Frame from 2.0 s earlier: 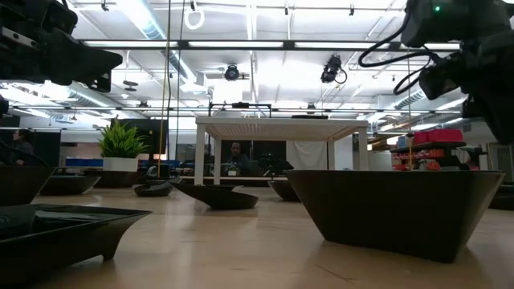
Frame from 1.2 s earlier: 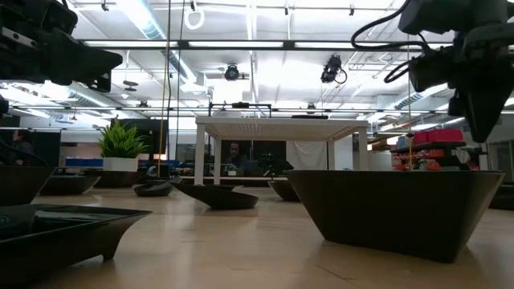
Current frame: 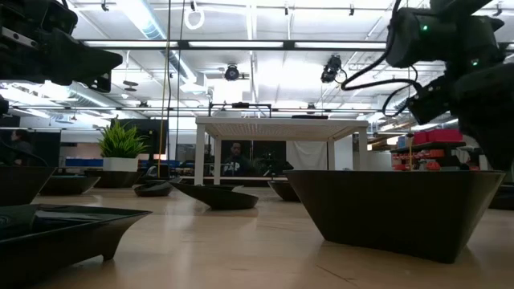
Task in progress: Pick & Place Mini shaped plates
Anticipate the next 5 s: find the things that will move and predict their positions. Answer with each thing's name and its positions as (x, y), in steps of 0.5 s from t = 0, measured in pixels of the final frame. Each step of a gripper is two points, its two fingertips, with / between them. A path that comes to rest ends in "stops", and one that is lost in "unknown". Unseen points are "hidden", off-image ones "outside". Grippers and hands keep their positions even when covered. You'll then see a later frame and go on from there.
black shallow leaf-shaped plate: (504, 197) (504, 197) (504, 197) (504, 197) (504, 197) (504, 197) (504, 197) (504, 197) (503, 195) (501, 191) (483, 162)
robot's right gripper: (507, 172)/(505, 175) (491, 181)/(490, 183) (492, 181)/(491, 183) (507, 181)/(503, 183) outside outside outside outside outside outside (503, 175)/(503, 175)

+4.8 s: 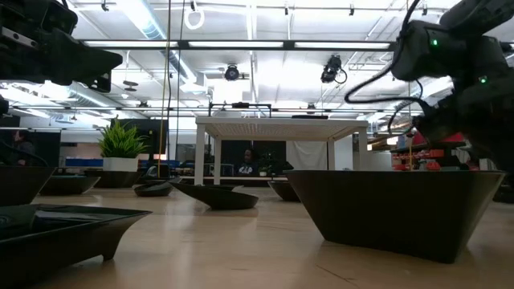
black shallow leaf-shaped plate: (500, 189) (458, 122) (364, 54) (327, 50) (293, 69) (272, 88) (259, 108) (257, 110) (255, 113) stops
robot's right gripper: outside (444, 131)/(445, 131) (356, 67)/(356, 67) (322, 61)/(322, 61) (289, 74)/(289, 74) (273, 95)/(273, 95) (266, 111)/(266, 112) (263, 113)/(263, 113) (261, 117)/(261, 117) (256, 115)/(256, 115) (256, 114)/(256, 114)

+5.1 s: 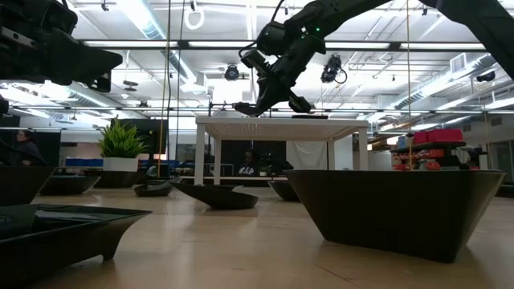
black shallow leaf-shaped plate: (251, 111) (248, 107) (247, 105) (264, 104) (284, 102) (304, 100) (325, 116) stops
robot's right gripper: (256, 114)/(256, 114) (253, 112)/(253, 113) (248, 109)/(248, 109) (248, 105)/(248, 105) (279, 101)/(279, 102) (305, 103)/(305, 103) (327, 119)/(328, 119) (326, 119)/(326, 119) (328, 124)/(328, 124) stops

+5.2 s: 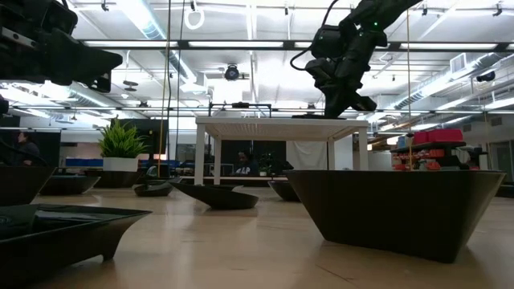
robot's right gripper: (326, 123)/(327, 123) (326, 119)/(326, 120) (326, 120)/(326, 120) (324, 120)/(326, 121) (323, 115)/(328, 118) (334, 88)/(339, 93) (366, 67)/(369, 74) (399, 109)/(404, 115) (401, 124)/(407, 130) (387, 131)/(398, 138) (399, 171)/(417, 179)

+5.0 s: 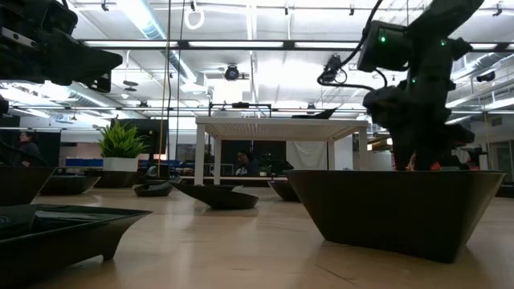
small deep black dish: hidden hidden hidden hidden hidden hidden hidden (262, 23) (254, 40) (246, 57) (239, 86)
robot's right gripper: (399, 171)/(417, 179) (397, 193)/(414, 198) (402, 191)/(414, 195) (403, 190)/(408, 192) (400, 186)/(401, 186) (387, 163)/(388, 163) (317, 59)/(317, 59) (277, 31)/(277, 32) (253, 47)/(253, 48) (263, 63)/(263, 64) (256, 89)/(256, 89)

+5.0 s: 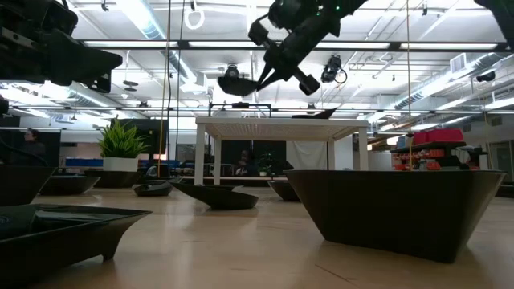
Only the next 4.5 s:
small deep black dish: (239, 86) (236, 94) (239, 97) (242, 106) (244, 113) (243, 118) (243, 123) hidden hidden hidden
robot's right gripper: (256, 89)/(256, 89) (248, 93)/(248, 93) (252, 97)/(252, 98) (256, 103)/(256, 104) (253, 113)/(253, 113) (253, 117)/(253, 117) (252, 122)/(252, 122) (247, 118)/(249, 120) (245, 116)/(248, 120) (244, 86)/(249, 91)

